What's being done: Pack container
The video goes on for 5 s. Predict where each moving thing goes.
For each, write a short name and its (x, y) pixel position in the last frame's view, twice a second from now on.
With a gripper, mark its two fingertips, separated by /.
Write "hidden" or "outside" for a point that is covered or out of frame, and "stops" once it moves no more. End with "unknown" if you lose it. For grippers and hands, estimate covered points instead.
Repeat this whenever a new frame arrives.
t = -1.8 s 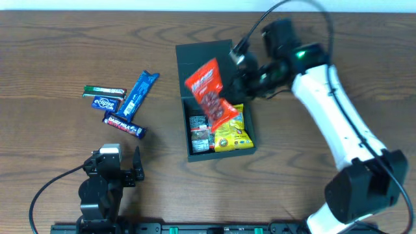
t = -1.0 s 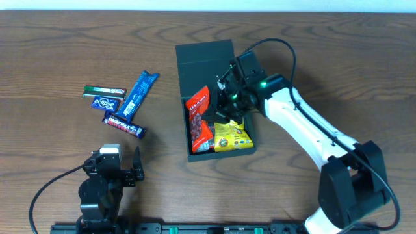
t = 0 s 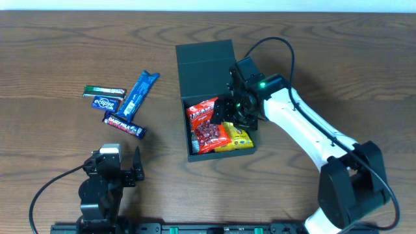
robot's left gripper: (104, 148)/(137, 148) (104, 148)/(137, 148) (104, 148)/(137, 148) (104, 148)/(137, 148) (104, 148)/(137, 148) (104, 148)/(137, 148) (104, 148)/(137, 148) (104, 148)/(137, 148) (104, 148)/(137, 148) (139, 147)/(160, 148) (123, 125)/(149, 121)
robot's right gripper: (212, 122)/(236, 127) (213, 130)/(226, 131) (210, 135)/(210, 135) (200, 132)/(221, 135) (213, 117)/(217, 117) (214, 133)/(214, 133) (214, 136)/(214, 136) (217, 109)/(223, 107) (224, 118)/(258, 105) (231, 131)/(265, 117) (247, 90)/(283, 82)

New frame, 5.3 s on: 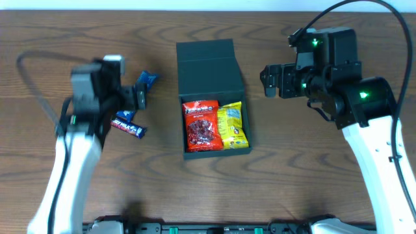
long blue snack bar: (138, 96) (138, 96) (138, 96) (138, 96) (139, 96) (140, 97) (168, 96) (195, 95) (218, 98) (228, 112) (237, 123)
robot's left gripper: (115, 83)/(146, 85) (118, 73)/(146, 83) (124, 91)/(150, 101) (129, 95)/(151, 103) (133, 98)/(149, 104) (136, 98)/(147, 101) (142, 94)/(153, 96) (171, 67)/(183, 68) (221, 106)/(233, 105) (226, 118)/(239, 116) (233, 127)/(245, 126)
robot's right gripper: (262, 76)/(298, 72) (265, 77)/(302, 74) (274, 70)/(311, 69) (280, 67)/(318, 67) (280, 67)/(318, 67) (280, 65)/(318, 65) (285, 63)/(323, 64) (313, 58)/(352, 65) (365, 58)/(402, 75) (356, 66)/(390, 83) (353, 72)/(387, 89)

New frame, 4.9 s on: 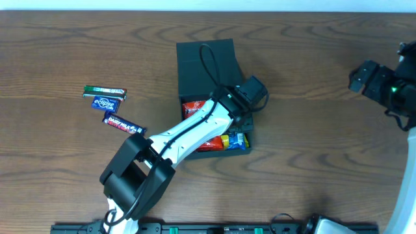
long blue snack bar: (236, 124) (241, 123) stops
robot's left gripper: (232, 126)/(244, 125) (236, 127)/(248, 126) (234, 122)/(262, 121) (253, 130)/(254, 130) (253, 137)/(253, 138) (250, 140)/(250, 140) (156, 93)/(156, 93) (109, 93)/(109, 92) (107, 89)/(107, 89) (106, 94)/(106, 88) (106, 96)/(106, 87)
robot's right gripper: (352, 73)/(386, 90) (353, 71)/(388, 88) (354, 70)/(388, 87) (354, 69)/(389, 86) (354, 69)/(388, 86) (354, 69)/(388, 86) (358, 58)/(393, 73) (356, 40)/(389, 53) (346, 44)/(375, 59) (342, 49)/(366, 68) (340, 49)/(363, 69)

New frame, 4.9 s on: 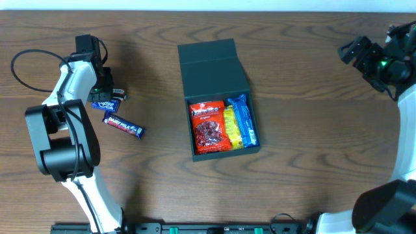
red candy bag: (209, 127) (209, 127) (209, 127) (209, 127) (209, 127) (212, 130) (215, 133) stops
long blue snack bar: (243, 121) (243, 121) (243, 121) (243, 121) (243, 121) (246, 123) (249, 126) stops
green and white snack bar: (105, 92) (105, 92) (105, 91) (105, 91) (105, 90) (149, 91) (192, 91) (216, 100) (226, 114) (237, 127) (241, 130)
yellow candy bag: (235, 127) (235, 127) (235, 127) (235, 127) (235, 127) (238, 129) (241, 132) stops
robot's left gripper: (106, 95)/(107, 88) (105, 98)/(106, 83) (106, 97)/(108, 83) (108, 95)/(109, 87) (108, 93)/(109, 88) (118, 72)/(121, 68) (194, 86)/(200, 84) (216, 108)/(221, 107) (237, 127)/(242, 127) (240, 130)/(245, 130) (242, 130)/(247, 130)
robot's right gripper: (340, 49)/(363, 69) (339, 49)/(362, 69) (339, 51)/(362, 71) (338, 53)/(361, 73) (338, 53)/(361, 74) (341, 52)/(364, 73) (364, 55)/(387, 77) (370, 53)/(394, 74) (371, 50)/(396, 70) (367, 53)/(393, 71) (367, 54)/(393, 71)

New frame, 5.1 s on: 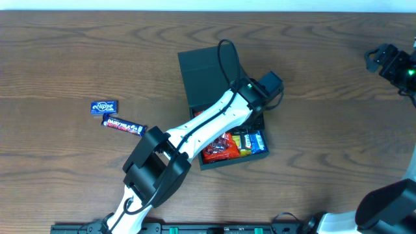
red candy bag: (216, 135) (216, 135) (216, 135) (216, 135) (213, 131) (204, 121) (199, 115) stops
long blue snack bar: (250, 127) (250, 127) (250, 127) (250, 127) (247, 124) (238, 116) (233, 113) stops
green and white snack bar: (241, 130) (239, 131) (239, 131) (239, 131) (236, 128) (227, 119) (221, 116) stops
dark green box with open lid: (222, 106) (222, 106) (222, 106) (222, 106) (219, 103) (213, 95) (210, 90) stops
yellow candy bag: (242, 133) (242, 133) (242, 133) (242, 133) (238, 129) (229, 121) (223, 117) stops
robot's left gripper: (242, 131)/(248, 130) (227, 127)/(242, 126) (190, 112)/(205, 108) (190, 123)/(205, 119) (191, 122)/(193, 121) (184, 104)/(185, 104) (179, 99)/(180, 99) (180, 98)/(180, 98) (180, 100)/(180, 100) (170, 93)/(191, 91) (128, 94)/(145, 82)

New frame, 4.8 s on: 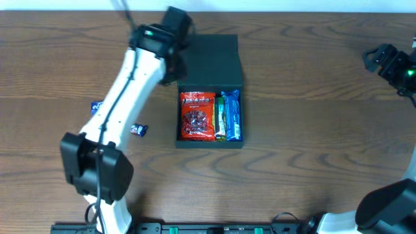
Dairy Milk chocolate bar: (124, 125) (124, 125) (124, 125) (124, 125) (124, 125) (124, 125) (124, 125) (124, 125) (124, 125) (126, 125) (147, 103)
robot's left gripper: (150, 80)/(172, 74) (129, 107)/(143, 93) (126, 132)/(139, 119) (124, 134)/(135, 120) (123, 137)/(135, 122) (123, 131)/(136, 117) (123, 130)/(136, 117) (123, 133)/(137, 119) (126, 130)/(134, 121) (128, 128)/(133, 123) (133, 105)/(138, 100)

